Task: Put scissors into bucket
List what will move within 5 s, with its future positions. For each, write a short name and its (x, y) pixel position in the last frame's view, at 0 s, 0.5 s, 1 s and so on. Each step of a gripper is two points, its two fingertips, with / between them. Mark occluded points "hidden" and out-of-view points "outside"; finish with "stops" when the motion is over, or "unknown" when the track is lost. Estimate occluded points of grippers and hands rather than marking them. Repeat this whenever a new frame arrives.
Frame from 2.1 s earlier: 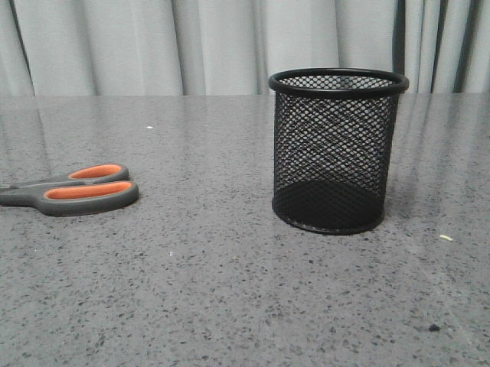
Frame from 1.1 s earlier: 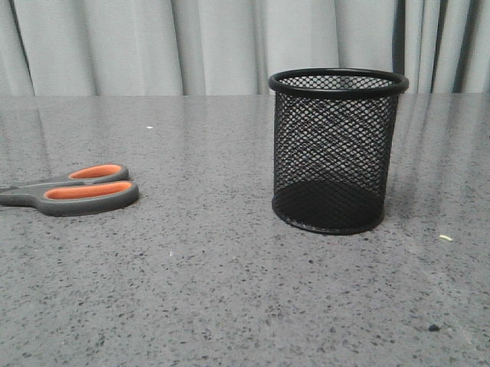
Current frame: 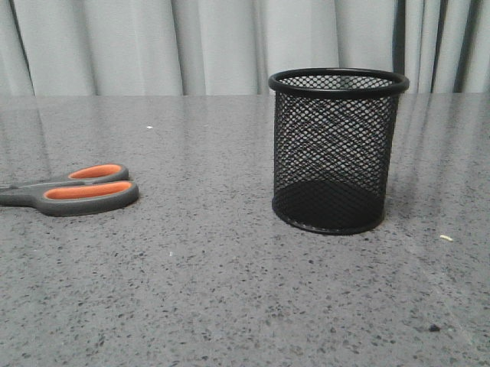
grey and orange scissors: (65, 192) (65, 192) (65, 192) (65, 192) (65, 192) (65, 192) (65, 192) (65, 192) (65, 192) (67, 196) (76, 199)
robot's left gripper: outside outside outside outside outside outside outside (19, 172)/outside (26, 186)/outside (23, 201)/outside (13, 209)/outside

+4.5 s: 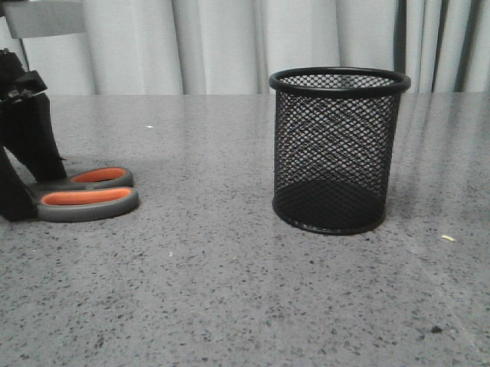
grey and orange scissors: (67, 196) (76, 199) (81, 96) hidden hidden hidden hidden hidden hidden (349, 20) (384, 37)
robot's left gripper: (23, 201)/outside (13, 209)/outside (20, 114)/(8, 122) outside outside outside outside stops

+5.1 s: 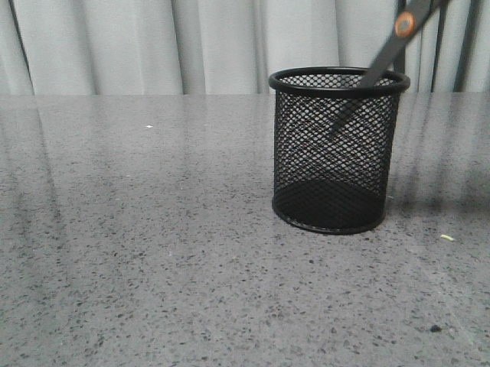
grey and orange scissors: (395, 43) (405, 57) (390, 71) (377, 79) stops
black mesh bucket: (335, 148) (334, 152) (328, 151) (323, 150) stops

